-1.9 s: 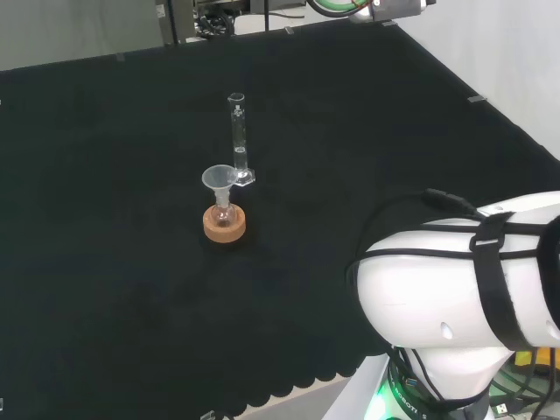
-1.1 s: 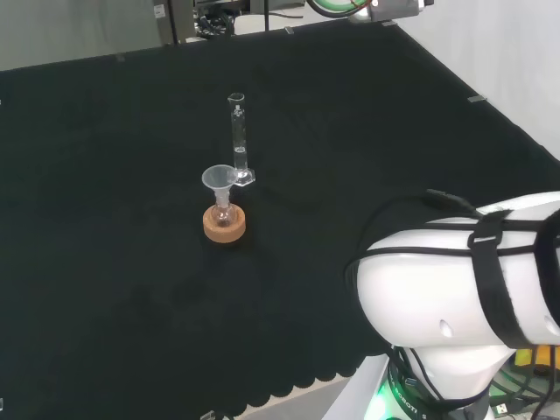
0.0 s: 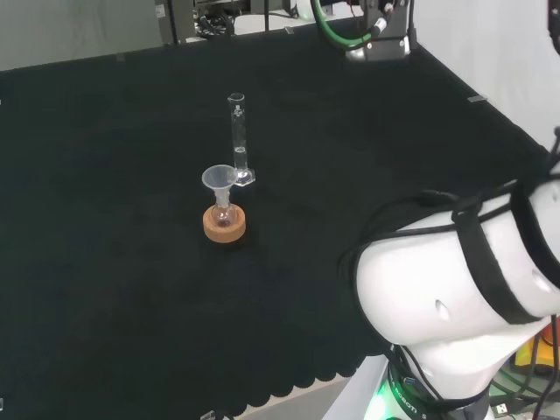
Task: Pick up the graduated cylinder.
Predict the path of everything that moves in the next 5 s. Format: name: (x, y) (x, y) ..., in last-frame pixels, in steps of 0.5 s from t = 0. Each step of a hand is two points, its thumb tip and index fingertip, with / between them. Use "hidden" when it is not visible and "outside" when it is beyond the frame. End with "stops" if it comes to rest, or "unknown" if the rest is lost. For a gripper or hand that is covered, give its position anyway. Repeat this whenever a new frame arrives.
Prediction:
five-fingered robot hand: (287, 9)/(294, 0) (277, 41)/(284, 25) (270, 69)/(278, 43) (279, 75)/(284, 38) (275, 98)/(279, 55) (263, 130)/(265, 92) (260, 138)/(262, 100) (251, 140)/(254, 101) (240, 142)/(243, 99) (236, 140)/(238, 97) (233, 141)/(234, 99)

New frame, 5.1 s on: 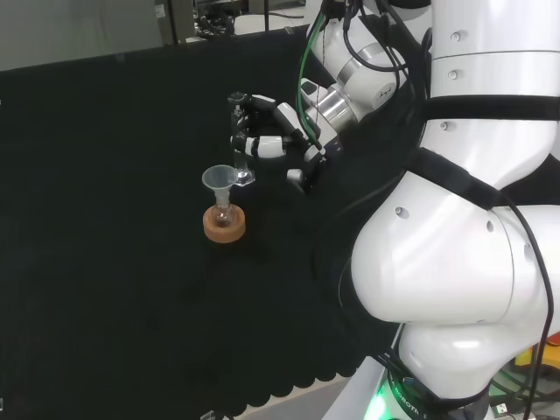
clear glass graduated cylinder: (240, 140) (240, 140) (240, 140) (240, 140) (240, 140) (240, 140) (240, 139) (243, 137) (243, 137) (242, 136) (246, 126)
five-fingered robot hand: (232, 141)/(234, 100) (230, 141)/(231, 101) (227, 141)/(229, 103) (227, 141)/(227, 106) (228, 138)/(227, 108) (229, 138)/(227, 108) (230, 137)/(228, 107) (233, 137)/(227, 115) (227, 136)/(227, 120) (225, 136)/(224, 123) (230, 127)/(229, 114)

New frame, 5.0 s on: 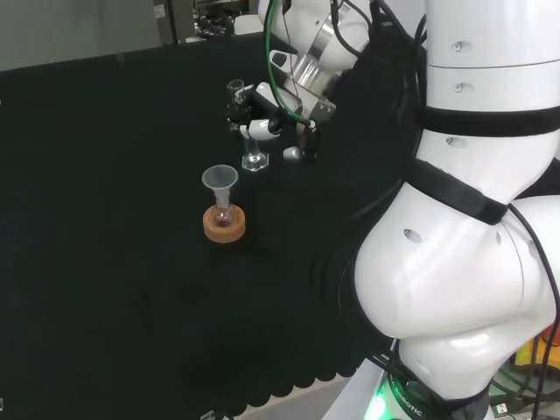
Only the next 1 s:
clear glass graduated cylinder: (246, 126) (255, 117) (261, 114)
five-fingered robot hand: (230, 127)/(229, 114) (239, 120)/(238, 107) (245, 119)/(242, 105)

